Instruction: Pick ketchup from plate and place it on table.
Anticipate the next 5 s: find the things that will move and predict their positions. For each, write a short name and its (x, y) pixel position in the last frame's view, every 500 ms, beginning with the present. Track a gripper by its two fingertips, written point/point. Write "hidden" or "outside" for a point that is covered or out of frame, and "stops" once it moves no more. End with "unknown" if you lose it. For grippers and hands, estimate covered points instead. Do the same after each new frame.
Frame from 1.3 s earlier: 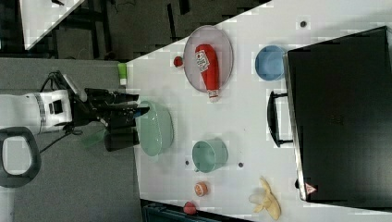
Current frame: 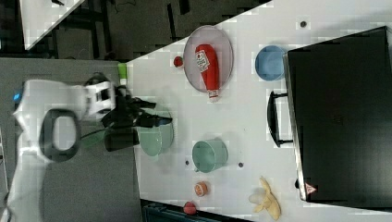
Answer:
red ketchup bottle: (208, 69) (208, 69) (208, 69) (208, 69) (208, 68) (207, 67) (207, 66) (180, 65) (146, 64) (168, 86) (187, 104)
black robot gripper: (156, 105)/(172, 120) (174, 95)/(186, 103) (187, 86)/(198, 87) (195, 79)/(211, 76) (198, 76)/(214, 73) (200, 75)/(216, 72) (202, 73)/(217, 71) (176, 73)/(193, 71) (142, 73)/(161, 71) (160, 101)/(181, 96) (178, 122)/(199, 114)

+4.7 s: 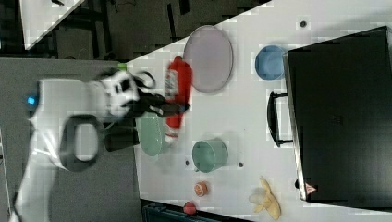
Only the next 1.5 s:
red ketchup bottle: (178, 96) (195, 111) (215, 124) (228, 131)
black robot gripper: (168, 113)/(189, 107) (187, 128)/(206, 120) (206, 140)/(225, 134) (218, 145)/(236, 141)

